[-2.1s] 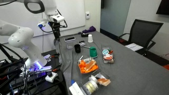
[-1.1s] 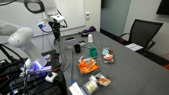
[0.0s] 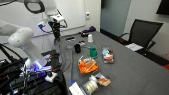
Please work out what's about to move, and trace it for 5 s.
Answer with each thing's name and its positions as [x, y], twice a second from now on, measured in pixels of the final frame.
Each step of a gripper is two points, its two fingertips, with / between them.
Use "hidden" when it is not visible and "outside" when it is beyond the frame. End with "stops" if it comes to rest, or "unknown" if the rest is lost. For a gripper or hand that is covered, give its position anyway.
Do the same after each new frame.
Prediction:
gripper: [59, 41]/[60, 36] [59, 41]/[60, 36] [60, 39]/[61, 35] [63, 38]/[63, 33] [65, 37]/[65, 33] [66, 36]/[66, 31] [70, 33]/[73, 29] [74, 34]/[79, 30] [75, 35]/[80, 31] [75, 35]/[80, 32] [75, 39]/[81, 37]

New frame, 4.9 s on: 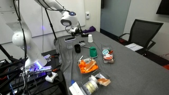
black glasses: [82, 42] [82, 42] [81, 42] [81, 42] [81, 41] [81, 40] [80, 37] [80, 33] [85, 32] [91, 36] [93, 41]
gripper: [75, 38]/[81, 35] [75, 40]/[81, 39] [76, 41]/[82, 41] [77, 42]/[81, 42] [79, 42]/[80, 42] [79, 41]/[79, 41] [77, 38]/[78, 38] [78, 33]/[78, 33] [83, 33]/[84, 33] [89, 37]/[89, 37] [93, 38]/[93, 38]

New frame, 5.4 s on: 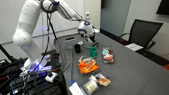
small clear container with white lid: [81, 43] [81, 43] [81, 43] [81, 43] [81, 43] [81, 43] [81, 43] [82, 43] [81, 42] [81, 39] [83, 33]
gripper: [93, 42]/[94, 43] [91, 40]/[94, 41] [85, 37]/[90, 38] [81, 39]/[87, 40] [81, 40]/[86, 40] [81, 41]/[86, 41] [83, 42]/[86, 42] [84, 43]/[85, 43] [84, 41]/[84, 41] [83, 38]/[83, 38] [84, 30]/[84, 30]

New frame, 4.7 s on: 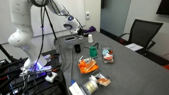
small clear container with white lid: [81, 38] [84, 31] [85, 33] [83, 37] [80, 38] [73, 34] [66, 29] hidden hidden hidden [73, 30]
gripper: [83, 35]/[83, 35] [85, 26]/[85, 26] [87, 29]/[88, 29] [84, 36]/[84, 36] [83, 36]/[84, 36] [81, 36]/[81, 35] [79, 35]/[79, 35] [76, 27]/[76, 27] [77, 26]/[77, 26] [76, 31]/[76, 31] [76, 32]/[76, 31]

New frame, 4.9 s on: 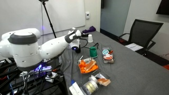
small clear container with white lid: [73, 30] [73, 28] [73, 27] [74, 26] [75, 26] [76, 24] [76, 23] [79, 24] [80, 23] [81, 22] [81, 22]
gripper: [76, 32]/[76, 31] [75, 29]/[75, 29] [75, 28]/[75, 28] [75, 27]/[75, 27] [77, 27]/[77, 26] [77, 26]/[78, 25] [77, 25]/[77, 25] [81, 26]/[81, 25] [82, 25]/[82, 25] [83, 25]/[83, 24] [82, 23]/[82, 23]

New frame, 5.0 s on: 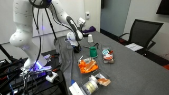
small clear container with white lid: [81, 22] [81, 21] [80, 21] [79, 20] [85, 26] [86, 31] [83, 35] [75, 38] [72, 39] stops
gripper: [82, 23]/[82, 23] [81, 22]/[81, 22] [79, 20]/[79, 20] [81, 22]/[81, 22] [85, 27]/[85, 26] [87, 31]/[87, 30] [83, 34]/[83, 34] [72, 34]/[73, 34] [67, 39]/[68, 39] [67, 39]/[67, 39] [64, 40]/[65, 40]

